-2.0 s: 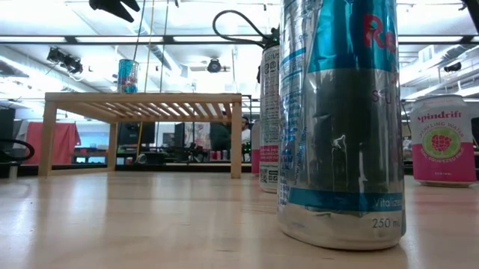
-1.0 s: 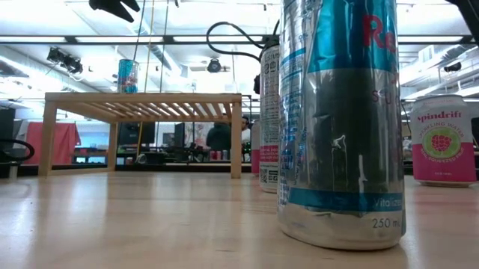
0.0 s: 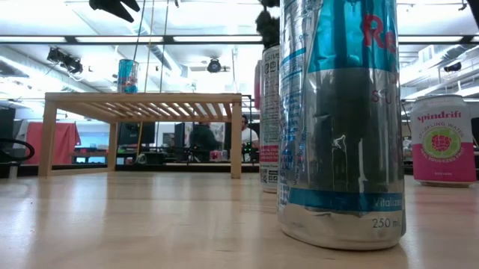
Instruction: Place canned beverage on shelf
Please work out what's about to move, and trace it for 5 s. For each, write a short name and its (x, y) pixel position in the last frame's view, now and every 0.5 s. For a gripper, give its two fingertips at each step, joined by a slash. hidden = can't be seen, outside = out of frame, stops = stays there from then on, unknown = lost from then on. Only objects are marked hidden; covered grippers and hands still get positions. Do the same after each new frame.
pink and white Spindrift can: (267, 84) (251, 40) (231, 17) (223, 51) (221, 68) (220, 73) (219, 78) (217, 82) stops
robot's left gripper: (133, 22)/(139, 12) (133, 22)/(139, 12) (137, 19)/(142, 9) (145, 25)/(152, 15) (148, 28)/(154, 19) stops
robot's right gripper: (261, 75)/(269, 78) (245, 29)/(256, 36) (226, 8)/(236, 19) (221, 40)/(231, 50) (216, 54)/(225, 64) (217, 67)/(225, 75) (214, 73)/(223, 80) (212, 73)/(221, 81) (212, 73)/(222, 80) (211, 71)/(221, 78) (219, 66)/(230, 73)

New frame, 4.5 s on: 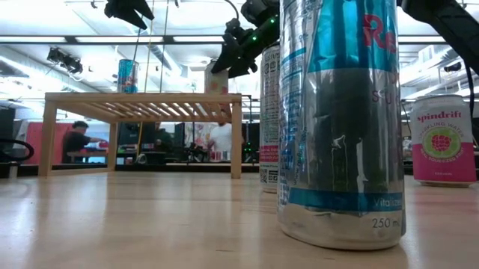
robot's left gripper: (147, 29)/(153, 20) (147, 29)/(153, 19) (147, 29)/(153, 19) (158, 15)/outside outside (204, 17)/(208, 1) (213, 54)/(221, 44) (216, 70)/(225, 62) stops
robot's right gripper: (211, 71)/(221, 78) (219, 66)/(230, 73) (221, 53)/(231, 62) (223, 17)/(231, 32) (241, 5)/(249, 20) (249, 4)/(256, 19) stops

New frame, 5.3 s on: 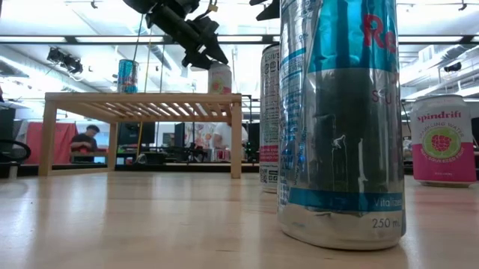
pink and white Spindrift can: (219, 84) (219, 84) (219, 84) (219, 84) (219, 84) (219, 84) (219, 84) (219, 84) (219, 84) (205, 82) (191, 80)
robot's left gripper: (219, 71)/(227, 62) (215, 59)/(223, 51) (213, 55)/(220, 45) (216, 59)/(225, 49) (219, 70)/(228, 61) (223, 66)/(232, 58) (217, 71)/(227, 65) (217, 75)/(227, 69) (219, 78)/(228, 73) (209, 67)/(218, 62) (196, 71)/(205, 68)

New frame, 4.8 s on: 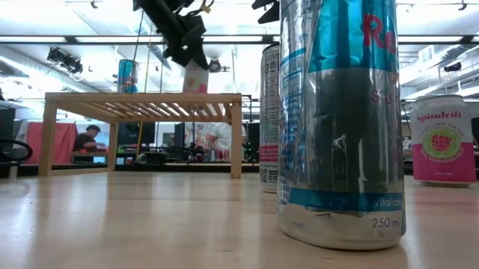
pink and white Spindrift can: (195, 81) (185, 78) (174, 76) (166, 75) (165, 77) (164, 80) (163, 83) stops
robot's left gripper: (198, 72)/(207, 68) (191, 71)/(201, 69) (173, 54)/(184, 51) (162, 67)/(174, 66) (159, 71)/(172, 70) (160, 71)/(173, 70) (165, 69)/(177, 68) (164, 76)/(176, 75) (163, 74)/(175, 73) (165, 61)/(177, 58) (169, 32)/(179, 25)
robot's right gripper: (251, 7)/(257, 23) (254, 10)/(259, 25) (254, 10)/(259, 25) (253, 9)/(258, 24) (253, 9)/(258, 24) (253, 9)/(258, 24) (253, 9)/(258, 24) (253, 9)/(258, 24) (252, 8)/(257, 23) (252, 7)/(257, 23) (272, 32)/(280, 44)

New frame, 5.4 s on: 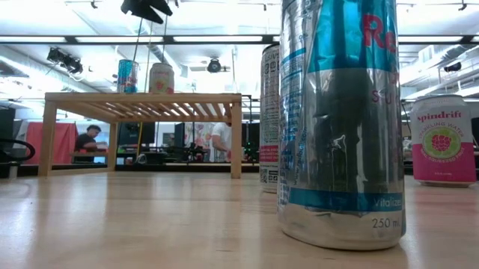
tall slim silver-white can: hidden hidden hidden hidden hidden hidden hidden hidden hidden (261, 61) (247, 62)
robot's left gripper: (163, 23)/(171, 15) (156, 17)/(164, 8) stops
robot's right gripper: (298, 71)/(310, 76) (338, 88)/(355, 91) (360, 104)/(379, 106) (363, 106)/(382, 108) (366, 103)/(385, 106) (366, 122)/(385, 121) (368, 124)/(382, 123) (352, 99)/(365, 103) (313, 55)/(323, 60) (271, 41)/(281, 47) (242, 44)/(251, 49)

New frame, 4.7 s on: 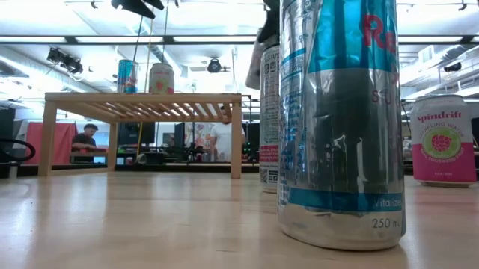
tall slim silver-white can: (261, 61) (237, 64) (227, 69) (225, 70) (220, 58) (216, 44) (214, 40) (212, 38) (211, 36) stops
robot's left gripper: (155, 18)/(163, 9) (155, 18)/(163, 9) (155, 17)/(163, 9) (156, 21)/(163, 13) (167, 33)/(179, 20) (187, 29)/(192, 12) (203, 42)/(207, 28) (205, 44)/(211, 29) (209, 43)/(214, 25) stops
robot's right gripper: (258, 42)/(267, 47) (232, 43)/(241, 50) (223, 52)/(231, 58) (222, 51)/(231, 57) (218, 40)/(226, 48) (217, 19)/(223, 31) (216, 16)/(221, 29) (215, 14)/(220, 28) (213, 8)/(217, 23) stops

